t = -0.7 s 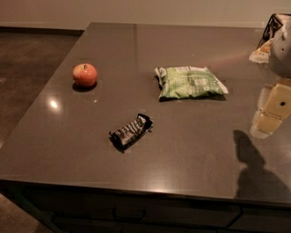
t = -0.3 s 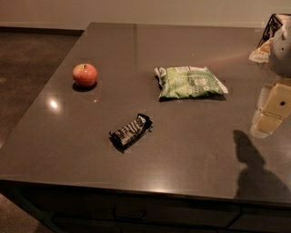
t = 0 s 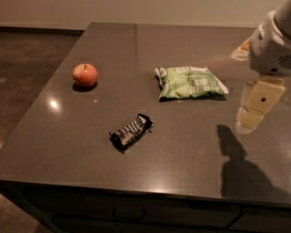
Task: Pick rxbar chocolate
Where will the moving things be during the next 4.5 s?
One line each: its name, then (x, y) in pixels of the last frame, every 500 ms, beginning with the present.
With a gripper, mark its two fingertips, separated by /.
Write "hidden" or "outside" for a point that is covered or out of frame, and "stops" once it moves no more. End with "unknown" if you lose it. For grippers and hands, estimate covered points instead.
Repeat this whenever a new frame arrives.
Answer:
black chocolate RXBAR: (131, 132) (131, 132) (131, 132) (131, 132) (131, 132) (131, 132) (131, 124) (132, 112) (133, 95) (133, 82)
robot gripper: (243, 130)/(234, 56) (201, 128)/(187, 63) (174, 133)/(154, 75) (158, 142)/(133, 89) (151, 147)/(125, 105) (144, 143)/(127, 116) (141, 132)/(129, 112) (141, 118)/(130, 99) (140, 103)/(130, 83) (140, 92)/(129, 71)

